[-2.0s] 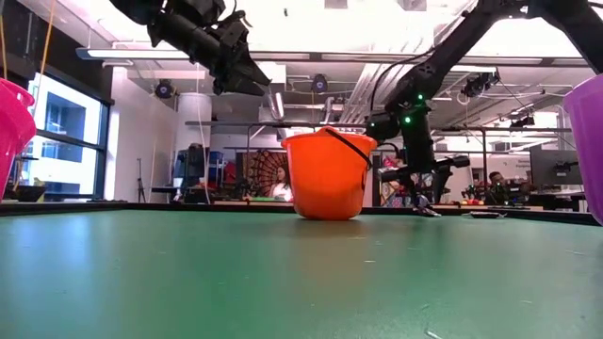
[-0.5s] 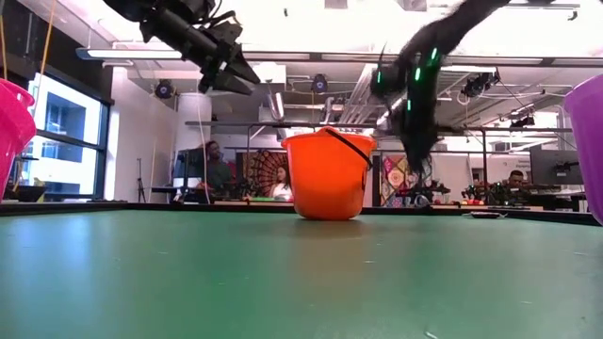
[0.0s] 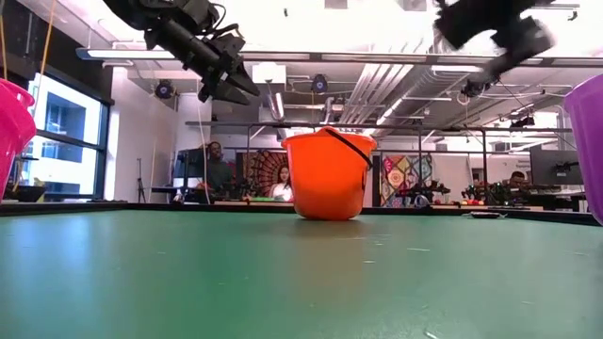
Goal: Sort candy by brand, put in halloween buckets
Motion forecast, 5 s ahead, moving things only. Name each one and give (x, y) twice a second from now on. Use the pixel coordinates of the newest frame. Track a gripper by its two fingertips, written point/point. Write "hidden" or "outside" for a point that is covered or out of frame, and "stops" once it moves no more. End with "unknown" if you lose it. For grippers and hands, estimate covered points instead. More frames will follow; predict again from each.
dark wrapped candy bar: (484, 216) (484, 216) (484, 216) (484, 216) (484, 216) (484, 216) (483, 215) (481, 214) (473, 150) hidden hidden
robot's left gripper: (251, 103)/(259, 95) (251, 104)/(260, 95) (251, 104)/(259, 95) (250, 104)/(259, 95) (246, 110)/(255, 101) (246, 110)/(255, 101) (245, 111)/(254, 102) (245, 111)/(254, 102) (248, 107)/(255, 97) (264, 95)/(271, 78) (278, 32)/(286, 9)
robot's right gripper: (500, 69)/(502, 72) outside (598, 20)/outside (456, 141)/(475, 138) (474, 188)/(495, 181) (470, 205)/(492, 208) (475, 218)/(494, 222) (480, 219)/(488, 219) (453, 149)/(454, 149) outside outside

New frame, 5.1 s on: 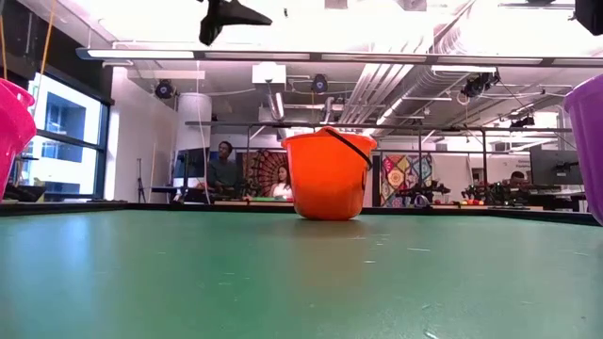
robot's left gripper: (275, 25)/(282, 3) (248, 16)/(251, 5) (198, 45)/(198, 45) (179, 74)/(179, 74) (179, 75)/(179, 74) (179, 74)/(179, 74) (179, 80)/(179, 80) stops
robot's right gripper: outside outside outside (500, 15)/(500, 15) (501, 12)/(501, 12) (517, 49)/(517, 49) (507, 57)/(507, 57) (492, 77)/(492, 77) stops

